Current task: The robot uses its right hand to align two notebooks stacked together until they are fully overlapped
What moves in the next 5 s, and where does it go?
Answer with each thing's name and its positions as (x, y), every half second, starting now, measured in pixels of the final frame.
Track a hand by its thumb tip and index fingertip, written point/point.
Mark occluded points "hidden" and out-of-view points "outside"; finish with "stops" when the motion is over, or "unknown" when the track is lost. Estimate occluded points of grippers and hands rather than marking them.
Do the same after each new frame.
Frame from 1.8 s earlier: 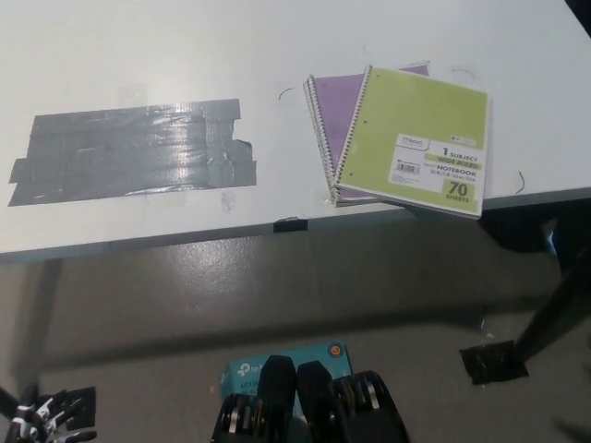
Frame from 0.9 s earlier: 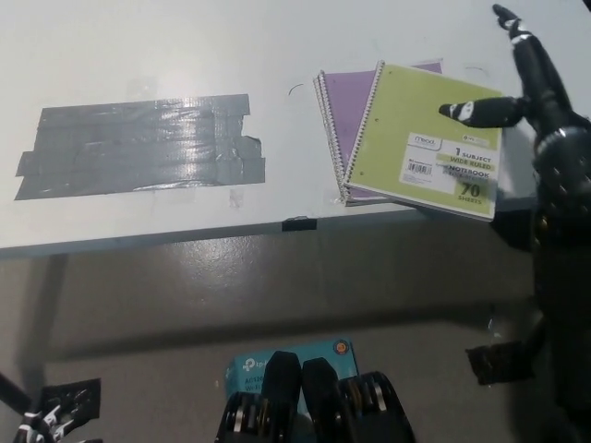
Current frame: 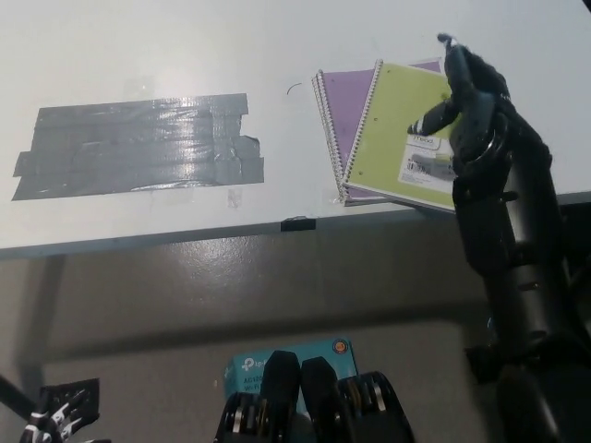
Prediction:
green spiral notebook: (429, 137) (423, 132) (419, 129) (422, 129) (419, 132) (417, 138) (417, 143) (401, 145) (392, 143) (386, 139) (381, 137)
right robot hand: (408, 131)/(439, 37) (402, 153)/(429, 84) (398, 169)/(421, 123) (399, 169)/(417, 133) (402, 174)/(407, 146) (414, 183)/(410, 156) (426, 188)/(414, 160) (424, 191)/(404, 163) (424, 190)/(399, 161) (420, 186)/(394, 158) (414, 185)/(390, 156)
left robot hand: (87, 392)/(111, 441) (100, 406)/(108, 441) (109, 414)/(109, 438) (104, 399)/(120, 417) (106, 394)/(128, 416) (107, 394)/(133, 422) (106, 392)/(133, 422) (108, 389)/(134, 420) stops

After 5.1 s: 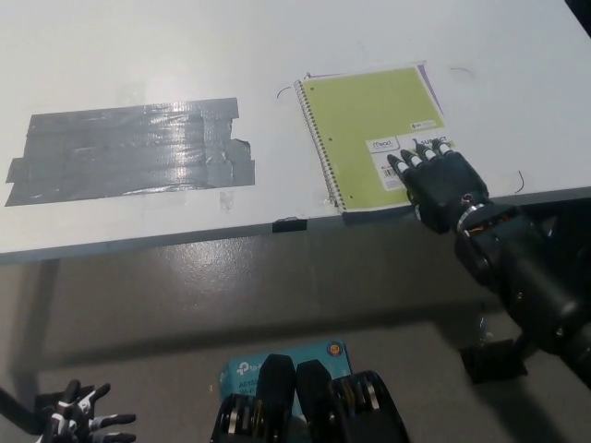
green spiral notebook: (380, 137) (380, 136) (378, 135) (375, 132) (378, 130) (384, 128) (389, 126) (388, 126) (389, 127) (392, 127) (400, 126)
right robot hand: (413, 185)/(389, 156) (410, 185)/(388, 155) (406, 184)/(385, 154) (398, 182)/(380, 151) (396, 180)/(379, 149) (402, 178)/(386, 147) (408, 177)/(391, 145) (410, 178)/(391, 146) (412, 179)/(392, 147) (416, 179)/(395, 148) (423, 176)/(403, 146)

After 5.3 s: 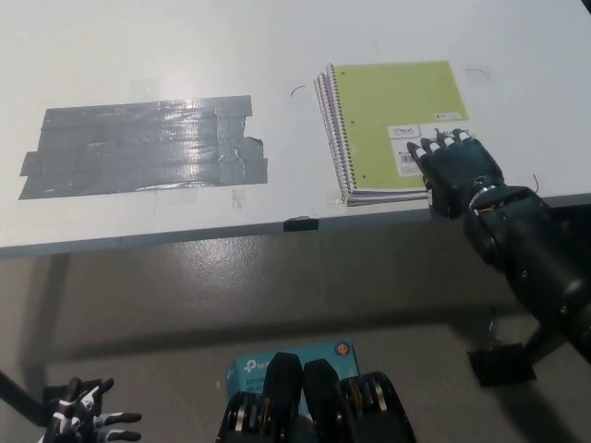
green spiral notebook: (406, 125) (409, 126) (403, 129) (402, 129) (401, 129) (402, 130) (404, 133) (402, 134) (399, 132) (394, 131) (386, 132)
right robot hand: (429, 174)/(409, 144) (432, 175)/(412, 145) (428, 179)/(407, 149) (427, 179)/(407, 148) (424, 179)/(405, 148) (424, 180)/(406, 149) (424, 183)/(407, 152) (422, 184)/(405, 153) (418, 182)/(402, 150) (413, 181)/(396, 150) (407, 184)/(389, 151)
left robot hand: (113, 380)/(141, 417) (114, 381)/(141, 416) (115, 381)/(142, 414) (116, 382)/(144, 417) (118, 384)/(146, 419) (121, 385)/(148, 421) (123, 386)/(151, 423) (127, 386)/(154, 424) (129, 385)/(156, 423) (131, 387)/(158, 425) (131, 391)/(159, 428)

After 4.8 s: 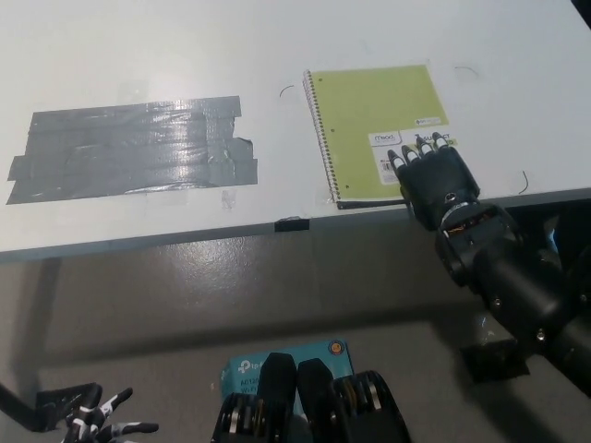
right robot hand: (407, 184)/(390, 151) (405, 184)/(388, 151) (404, 184)/(389, 152) (398, 192)/(387, 148) (414, 198)/(408, 116) (407, 184)/(405, 103) (380, 184)/(371, 130) (376, 163)/(366, 119) (382, 188)/(375, 154) (407, 218)/(399, 189) (416, 229)/(411, 206)
left robot hand: (131, 389)/(159, 427) (131, 393)/(159, 429) (131, 395)/(158, 433) (130, 399)/(156, 439) (127, 408)/(152, 441) (126, 408)/(152, 441) (125, 409)/(151, 441) (122, 417)/(145, 441) (120, 413)/(143, 441) (116, 411)/(140, 441) (115, 409)/(138, 441)

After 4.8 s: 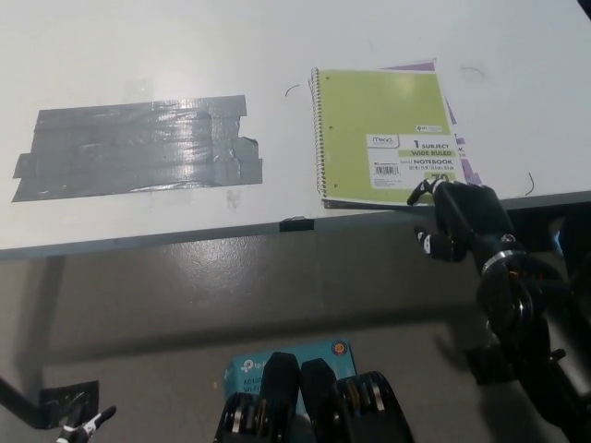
green spiral notebook: (386, 135) (392, 140) (404, 147) (403, 149) (388, 139) (383, 131) (384, 130) stops
right robot hand: (416, 228)/(409, 203) (416, 230)/(412, 209) (427, 241)/(427, 224) (438, 254)/(438, 236) (434, 244)/(430, 224) (430, 229)/(425, 209) (423, 205)/(417, 180) (393, 150)/(393, 97) (362, 150)/(375, 59) (351, 190)/(381, 112) (351, 188)/(379, 136)
left robot hand: (115, 408)/(139, 441) (114, 411)/(137, 441) (113, 417)/(135, 441) (112, 421)/(134, 441) (112, 421)/(134, 441) (112, 422)/(134, 441) (111, 423)/(134, 441) (110, 423)/(134, 441) (110, 423)/(133, 441) (114, 422)/(136, 441) (120, 422)/(140, 441)

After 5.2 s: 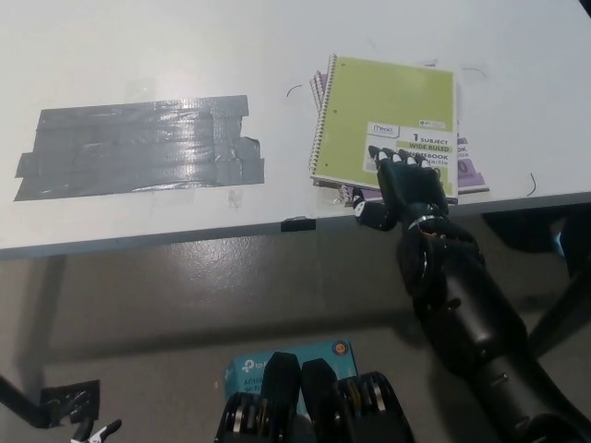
green spiral notebook: (387, 126) (392, 128) (402, 133) (405, 134) (405, 135) (405, 138) (406, 142) (408, 143) (413, 136) (414, 141) (413, 146)
right robot hand: (356, 189)/(370, 148) (368, 193)/(375, 154) (383, 210)/(387, 166) (394, 247)/(392, 166) (406, 257)/(393, 168) (416, 261)/(392, 173) (419, 265)/(394, 177) (436, 259)/(396, 177) (444, 251)/(404, 171) (438, 262)/(399, 180) (441, 247)/(405, 161)

